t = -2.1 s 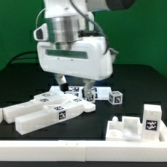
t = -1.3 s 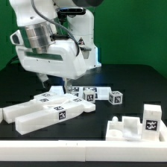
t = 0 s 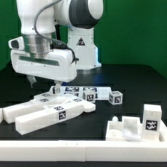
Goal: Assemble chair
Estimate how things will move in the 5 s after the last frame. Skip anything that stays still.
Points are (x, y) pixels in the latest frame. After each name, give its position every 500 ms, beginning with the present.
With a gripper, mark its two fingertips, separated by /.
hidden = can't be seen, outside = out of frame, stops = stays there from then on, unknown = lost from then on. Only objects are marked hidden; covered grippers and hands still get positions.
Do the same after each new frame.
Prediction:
white chair leg: (45, 99) (43, 99) (39, 98) (31, 98) (26, 98) (28, 99) (28, 99) (26, 98) (23, 98) (27, 94) (33, 90)
gripper: (37, 89)/(54, 93) (34, 89)/(52, 94) (32, 89)/(50, 93) (19, 88)/(35, 92) (16, 88)/(32, 92) (29, 84)/(46, 87) (25, 84)/(42, 89) (19, 91)/(36, 97) (20, 94)/(33, 99) (26, 94)/(33, 97) (39, 86)/(46, 87)

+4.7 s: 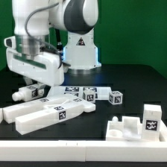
white chair leg: (28, 93) (36, 88) (58, 87) (49, 87) (40, 86) (35, 88) (33, 90) (31, 92) (15, 93) stops
gripper: (33, 90)/(40, 92) (38, 86)/(46, 88) (60, 85)/(64, 88) (71, 86)/(71, 89) (52, 87)/(47, 90) (51, 89)/(43, 91) (38, 93)/(28, 94) (36, 96)/(26, 96) (21, 95)/(11, 96) (27, 95)/(8, 96) (31, 81)/(9, 84)

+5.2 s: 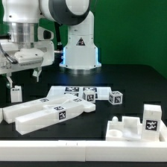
gripper: (32, 82)/(14, 87) (26, 80)/(19, 87) (19, 81)/(28, 87) (17, 82)/(37, 86) (15, 83)/(38, 85) (14, 86)/(38, 84) (0, 86)/(25, 84) (5, 84)/(29, 85) (11, 85)/(35, 82) (3, 90)/(27, 88) (2, 89)/(25, 88)

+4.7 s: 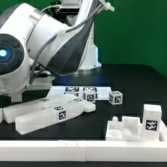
white chair leg: (16, 94) (19, 93) (19, 93) (18, 93) (18, 93) (18, 93) (18, 93) (17, 92) (24, 80) (28, 68) (50, 59)
gripper: (2, 90)/(26, 88) (9, 89)/(31, 89) (18, 88)/(25, 88) (21, 88)/(21, 88) (20, 83)/(24, 83) (10, 86)/(32, 83) (7, 90)/(29, 89) (9, 92)/(25, 91) (14, 87)/(24, 87) (23, 65)/(34, 64) (47, 54)/(59, 54)

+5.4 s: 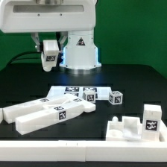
white chair leg: (50, 55) (88, 67) (92, 70) (126, 80) (113, 93) (115, 105) (116, 113) (116, 117) (116, 118) (116, 118) (117, 118)
white chair leg: (152, 123) (152, 123) (152, 123) (152, 123) (152, 123) (152, 123) (151, 122) (151, 120) stops
gripper: (43, 51)/(55, 50) (82, 61)/(96, 60) (84, 62)/(99, 62) (117, 72)/(132, 72) (106, 83)/(121, 83) (108, 96)/(123, 97) (110, 103)/(125, 104) (112, 109)/(127, 110) (105, 109)/(130, 111) (99, 105)/(132, 105) (104, 109)/(135, 109)

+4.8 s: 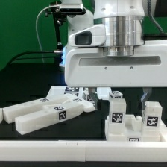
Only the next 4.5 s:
white chair leg: (117, 118) (118, 119) (119, 120) (119, 121) (119, 121) (119, 121) (119, 122) (120, 122) (121, 123) (121, 123)
white chair seat: (132, 130) (133, 130) (135, 131) (136, 132) (136, 132) (136, 132) (136, 132) stops
white chair leg: (152, 119) (152, 120) (155, 120) (155, 121) (154, 122) (154, 122) (155, 123) (157, 123) stops
gripper: (103, 108)/(137, 108) (111, 109)/(127, 110) (114, 108)/(121, 112) (110, 107)/(123, 113) (99, 105)/(129, 110) (104, 113)/(136, 112) (114, 112)/(129, 114) (122, 113)/(129, 118) (119, 111)/(132, 120) (106, 113)/(135, 119)

